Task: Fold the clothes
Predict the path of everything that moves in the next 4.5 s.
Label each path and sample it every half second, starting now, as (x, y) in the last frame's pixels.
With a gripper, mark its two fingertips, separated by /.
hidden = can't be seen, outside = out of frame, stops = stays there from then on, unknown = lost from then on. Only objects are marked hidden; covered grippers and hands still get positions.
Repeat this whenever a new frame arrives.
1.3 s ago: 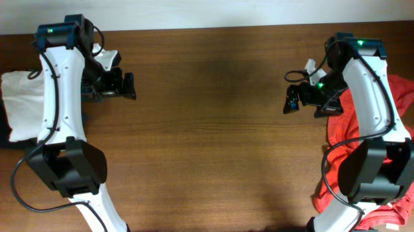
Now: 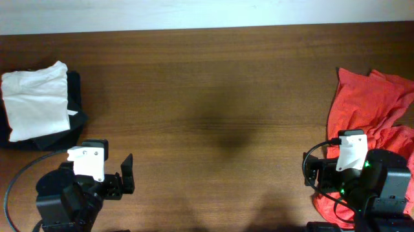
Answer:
robot's left gripper: (91, 155)/(130, 157) (91, 155)/(130, 157) (91, 155)/(130, 157) (91, 155)/(130, 157) (91, 155)/(130, 157) (95, 162)/(133, 163) (105, 147)/(140, 149) stops
robot's right gripper: (305, 154)/(343, 151) (306, 147)/(346, 142) (292, 137)/(330, 131) (290, 142)/(325, 137) stops

